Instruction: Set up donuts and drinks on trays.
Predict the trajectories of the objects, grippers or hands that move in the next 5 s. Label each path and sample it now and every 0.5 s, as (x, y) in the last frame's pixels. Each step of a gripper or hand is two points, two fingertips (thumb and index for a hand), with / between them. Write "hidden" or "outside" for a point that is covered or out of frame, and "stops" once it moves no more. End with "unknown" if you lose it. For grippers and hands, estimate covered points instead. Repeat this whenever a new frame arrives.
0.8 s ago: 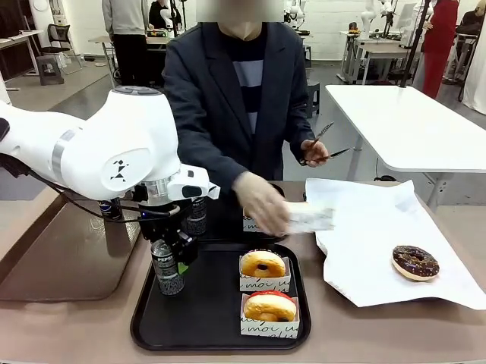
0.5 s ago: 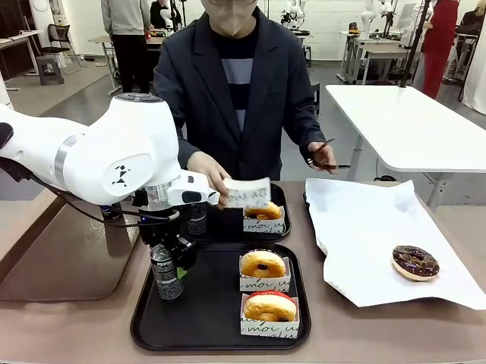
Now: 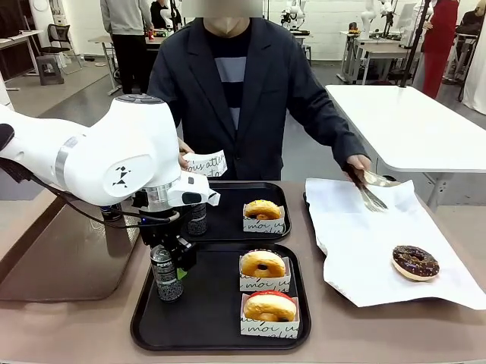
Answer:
white paper donut holder: (204, 165) (209, 155) (210, 155) (212, 155) (218, 151) (222, 151) (228, 154) (242, 170) (256, 186) (261, 193) (261, 195)
chocolate sprinkle donut: (415, 262) (415, 262) (413, 264) (400, 245) (295, 130) (255, 134) (226, 140) (240, 158) (253, 176) (259, 185) (259, 186)
metal tongs: (368, 187) (395, 219) (398, 225) (394, 217) (312, 140) (283, 133) (264, 128) (281, 130) (299, 131) (300, 131) (289, 130)
hand on the left: (193, 152)/(189, 166) (197, 145)/(194, 158) (199, 145)/(196, 158) (200, 146)/(197, 158) (207, 143)/(206, 155) (207, 140)/(210, 153) (211, 142)/(215, 154) (226, 158)/(230, 170) (240, 175)/(244, 186) outside outside
hand on the right: (362, 169)/(368, 180) (390, 201)/(387, 212) (390, 210)/(393, 213) (383, 205)/(390, 208) (312, 137)/(310, 148) (291, 128)/(288, 140) (276, 122)/(274, 135) (283, 128)/(287, 138) (291, 134)/(299, 141) (288, 136)/(298, 143) (278, 136)/(286, 144)
robot's left gripper: (182, 277)/(165, 264) (182, 277)/(165, 264) (182, 277)/(164, 263) (186, 278)/(160, 258) (186, 277)/(160, 257) (189, 270)/(163, 250) (160, 237)/(132, 212) (119, 207)/(84, 192) (102, 215)/(64, 206) (106, 210)/(69, 199) (78, 174)/(47, 185)

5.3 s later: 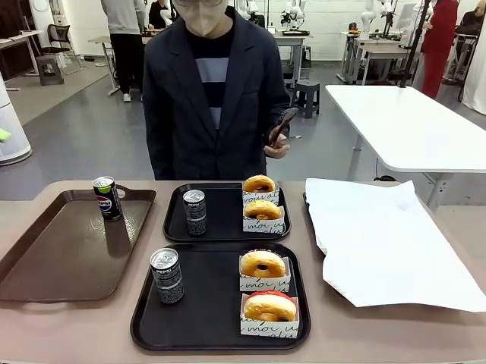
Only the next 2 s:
metal tongs: (283, 129) (281, 130) (283, 131) (294, 136) (301, 139)
hand on the right: (273, 136)/(279, 144) (272, 136)/(279, 145) (273, 137)/(280, 146) (284, 139)/(291, 150) (291, 140)/(297, 152)
robot's left gripper: (2, 141)/outside outside outside stops

